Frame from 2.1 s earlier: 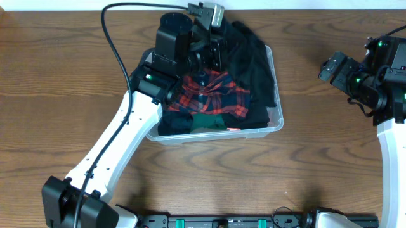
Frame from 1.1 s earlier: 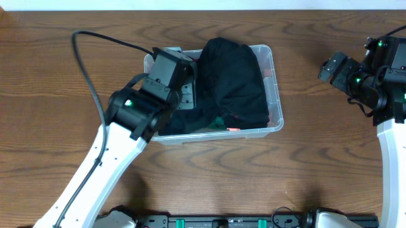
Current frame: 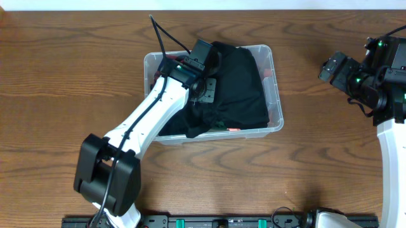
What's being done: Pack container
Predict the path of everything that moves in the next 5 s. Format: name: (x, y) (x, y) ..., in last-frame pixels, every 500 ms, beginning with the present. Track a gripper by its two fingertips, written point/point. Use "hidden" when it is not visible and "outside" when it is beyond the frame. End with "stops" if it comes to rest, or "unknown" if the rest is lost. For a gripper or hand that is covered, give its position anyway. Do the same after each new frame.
black garment: (219, 91) (219, 95) (219, 101) stops
clear plastic bin: (213, 94) (213, 97) (214, 101) (214, 105) (214, 105) (215, 104) stops
green garment: (209, 119) (209, 123) (209, 128) stops
left gripper: (211, 90)/(210, 96) (224, 85)/(222, 91) (239, 86)/(236, 92) (222, 93)/(220, 100) (206, 108)/(204, 115) (212, 101)/(211, 108) (225, 80)/(224, 87) (235, 76)/(234, 82) (226, 71)/(225, 79) (187, 67)/(187, 75) (162, 82)/(159, 88)

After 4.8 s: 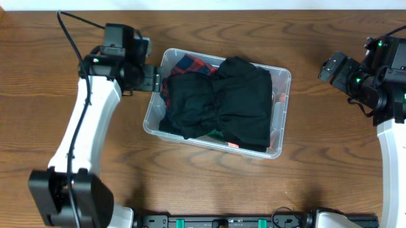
black garment: (221, 103) (220, 102) (215, 98) (213, 92) stops
clear plastic bin: (218, 103) (216, 103) (212, 100) (210, 94) stops
red plaid shirt: (196, 87) (195, 87) (190, 85) (187, 82) stops
green garment: (211, 130) (210, 130) (207, 127) (207, 121) stops
left gripper: (160, 76)/(159, 85) (163, 86)/(158, 90) (159, 85)/(154, 89) (150, 87)/(146, 93) (127, 96)/(130, 109) (130, 110)/(133, 122) stops
right gripper: (325, 62)/(321, 71) (325, 62)/(321, 71) (325, 62)/(321, 71) (325, 62)/(321, 71) (325, 62)/(321, 71) (325, 62)/(321, 71) (326, 65)/(322, 74) (331, 82)/(327, 91) (333, 101)/(330, 108) (300, 132)/(300, 137) (286, 145)/(286, 149)

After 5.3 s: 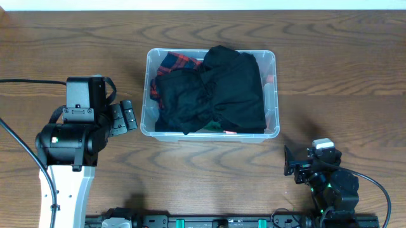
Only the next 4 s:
left gripper: (132, 111)/(134, 123) (132, 111)/(134, 123) (126, 112)/(129, 122) (120, 123)/(124, 130) (129, 140)/(131, 145) (136, 145)/(137, 148) (140, 145)/(142, 149) stops

